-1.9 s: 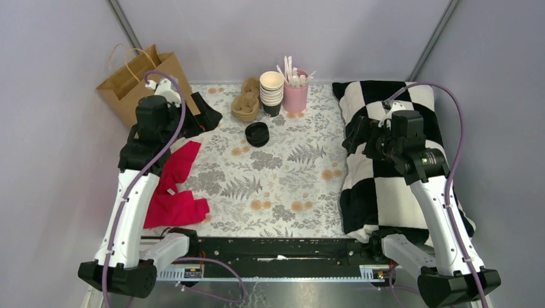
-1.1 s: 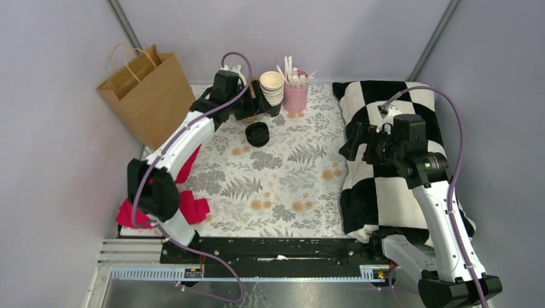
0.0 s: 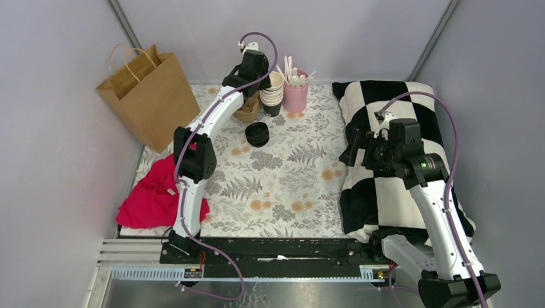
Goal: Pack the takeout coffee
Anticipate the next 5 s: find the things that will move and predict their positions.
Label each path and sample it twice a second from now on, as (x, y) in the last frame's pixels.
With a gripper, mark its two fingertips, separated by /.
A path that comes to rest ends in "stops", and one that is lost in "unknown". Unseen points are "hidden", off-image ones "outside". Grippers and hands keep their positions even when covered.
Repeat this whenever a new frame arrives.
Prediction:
black paper coffee cup: (272, 84) (272, 84) (273, 83) (273, 81) (273, 76) (267, 78) (311, 178) (320, 168) (317, 163) stops
robot's left gripper: (258, 82)/(266, 81) (257, 83)/(265, 82) (260, 80)/(264, 80) (261, 78)/(261, 78) (260, 68)/(260, 68) (250, 66)/(250, 66) (309, 165)/(309, 165) (315, 151)/(315, 151) (288, 139)/(304, 143) (258, 131)/(266, 130) (260, 130)/(268, 130)

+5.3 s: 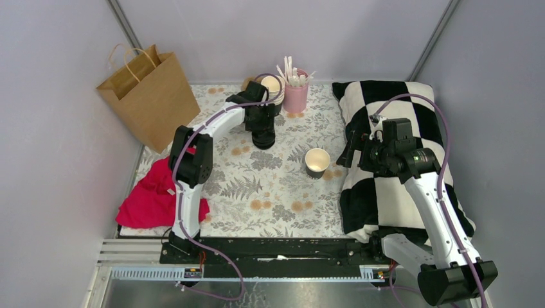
robot's left gripper: (259, 131)/(273, 131) (263, 129)/(273, 129) (272, 128)/(275, 128) (272, 135)/(274, 135) (271, 132)/(274, 132) (272, 133)/(273, 133) (272, 133)/(272, 133) (270, 129)/(270, 129) (267, 128)/(267, 128) (266, 126)/(266, 126) (263, 124)/(263, 124)

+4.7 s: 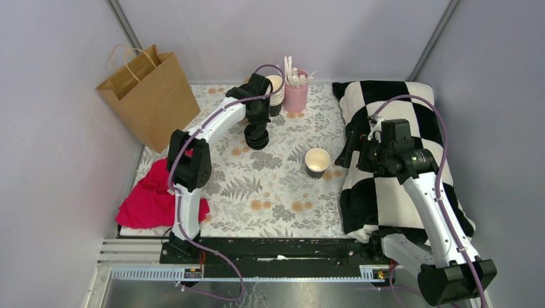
black plastic lid: (256, 134) (256, 133) (256, 133) (256, 134) (256, 134) (257, 134) (258, 135) (258, 136) (258, 135) (263, 129) (275, 119)
robot's left gripper: (265, 125)/(265, 125) (263, 123)/(263, 123) (261, 129)/(268, 129) (241, 124)/(248, 123) (240, 129)/(246, 128) (244, 134)/(247, 133) (246, 135)/(246, 135) (246, 134)/(246, 134) (245, 133)/(245, 133) (243, 123)/(243, 123) (252, 120)/(252, 120)

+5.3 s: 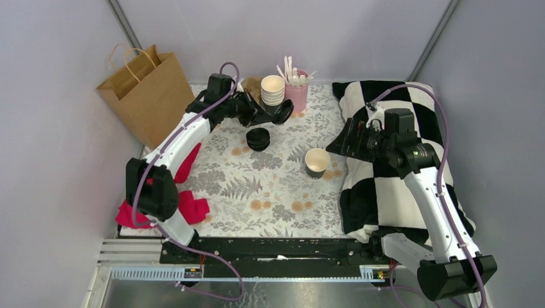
black plastic lid: (283, 112) (290, 106) (297, 100) (298, 99) (299, 98) (299, 98) (299, 98) (299, 105) (320, 142) (325, 156) (321, 158)
robot's left gripper: (273, 118)/(273, 118) (288, 113)/(288, 113) (291, 110)/(291, 110) (293, 109)/(293, 109) (294, 108)/(294, 108) (294, 109)/(294, 109) (294, 109)/(294, 109) (292, 118)/(293, 107) (262, 142)/(272, 127) (274, 158)/(290, 148) (273, 158)/(288, 148)
robot's right gripper: (327, 148)/(346, 153) (312, 112)/(322, 119) (301, 101)/(307, 109) (299, 97)/(304, 105) (299, 95)/(302, 104) (299, 94)/(301, 103) (299, 94)/(301, 103) (299, 96)/(301, 104) (318, 142)/(337, 143) (318, 163)/(339, 157) (313, 163)/(334, 155)

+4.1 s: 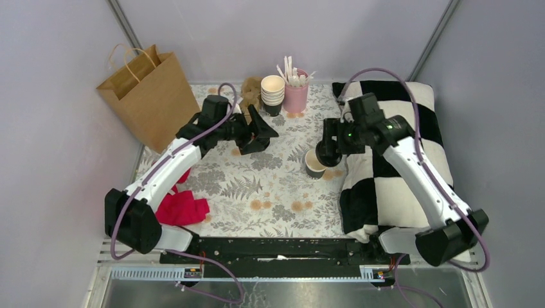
black plastic lid: (328, 154) (324, 157) (320, 159) stops
robot's left gripper: (265, 147)/(278, 135) (273, 158)/(289, 149) (272, 157)/(288, 148) (270, 157)/(286, 148) (270, 157)/(285, 148) (270, 158)/(285, 148) (270, 158)/(285, 148) (272, 160)/(288, 150) (301, 171)/(318, 169) (300, 166)/(316, 163) (302, 159)/(313, 154)
robot's right gripper: (320, 153)/(341, 151) (318, 164)/(338, 156) (312, 163)/(333, 155) (310, 161)/(330, 153) (310, 162)/(330, 153) (309, 162)/(330, 154) (309, 164)/(330, 155) (305, 155)/(329, 146) (322, 160)/(340, 163) (325, 157)/(337, 163) (324, 156)/(332, 161)

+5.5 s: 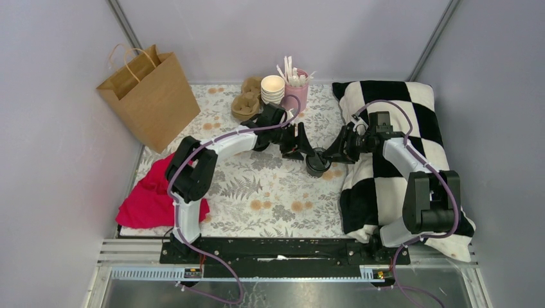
robot's right gripper: (323, 154)/(330, 160) (323, 152)/(329, 157) (324, 150)/(331, 155) (321, 149)/(329, 155) (319, 155)/(329, 164) (321, 162)/(327, 169) (319, 159)/(326, 170) (315, 164)/(322, 174) (316, 166)/(324, 175) (318, 167)/(323, 175) (319, 159)/(327, 170)

